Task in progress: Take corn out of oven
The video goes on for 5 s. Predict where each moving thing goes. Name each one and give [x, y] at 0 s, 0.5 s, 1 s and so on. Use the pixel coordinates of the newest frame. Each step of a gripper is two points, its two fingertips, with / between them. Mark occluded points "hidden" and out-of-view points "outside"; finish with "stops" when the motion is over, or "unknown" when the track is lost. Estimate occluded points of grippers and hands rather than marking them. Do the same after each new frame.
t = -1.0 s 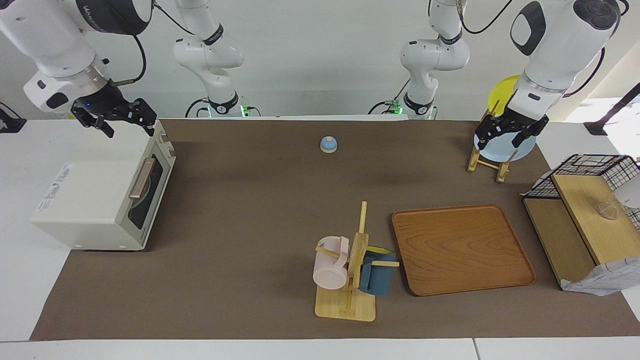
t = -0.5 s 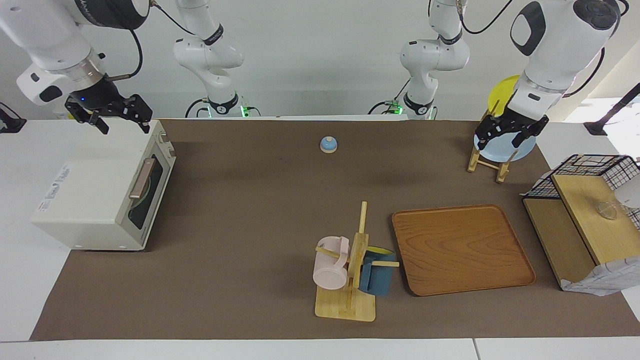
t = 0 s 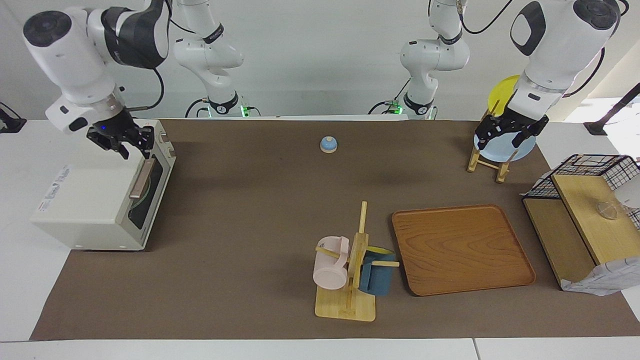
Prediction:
oven door: [147, 192] [147, 192] [161, 196] [179, 204] stops
pale green plate: hidden hidden hidden [145, 192] [149, 194] [152, 196] [152, 196] [196, 195] [303, 194] [331, 197] [333, 197]
yellow corn cob: hidden hidden hidden [151, 190] [156, 193] [154, 195] [151, 196] [183, 192] [293, 190] [324, 193] [326, 194]
robot's left gripper: [484, 147]/[516, 144] [484, 147]/[516, 144] [484, 147]/[516, 144] [484, 147]/[516, 144] [484, 147]/[516, 144] [484, 147]/[516, 144] [484, 147]/[516, 144] [484, 147]/[516, 144] [484, 147]/[516, 144] [478, 154]/[510, 152] [381, 174]/[409, 174]
robot's right gripper: [127, 158]/[147, 157] [145, 173]/[145, 173] [176, 187]/[176, 187] [209, 214]/[210, 214] [191, 200]/[209, 202] [177, 195]/[194, 198] [176, 198]/[181, 199] [215, 191]/[216, 191] [335, 192]/[336, 192] [356, 207]/[365, 208] [228, 187]/[265, 194]

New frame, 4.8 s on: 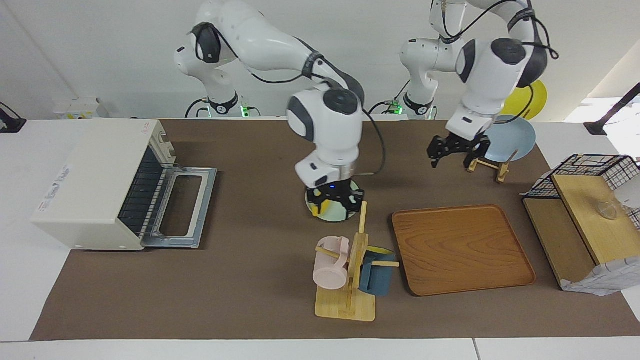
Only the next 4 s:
oven door: [181, 207] [181, 207] [181, 207] [181, 207] [181, 207] [181, 207] [177, 202] [151, 193] [147, 192]
yellow corn cob: [326, 194] [326, 194] [327, 198] [372, 217] [453, 240] [440, 236] stops
robot's left gripper: [438, 166]/[469, 166] [325, 182]/[351, 184] [318, 199]/[337, 201] [362, 214]/[377, 214] [445, 237]/[460, 238] [451, 231]/[482, 231] [489, 155]/[523, 153] stops
robot's right gripper: [320, 213]/[344, 218] [144, 147]/[184, 150] [115, 126]/[154, 127] [135, 144]/[171, 143] [210, 198]/[223, 198] [216, 213]/[216, 213] [206, 211]/[206, 211] [151, 187]/[154, 187] [123, 145]/[151, 142]

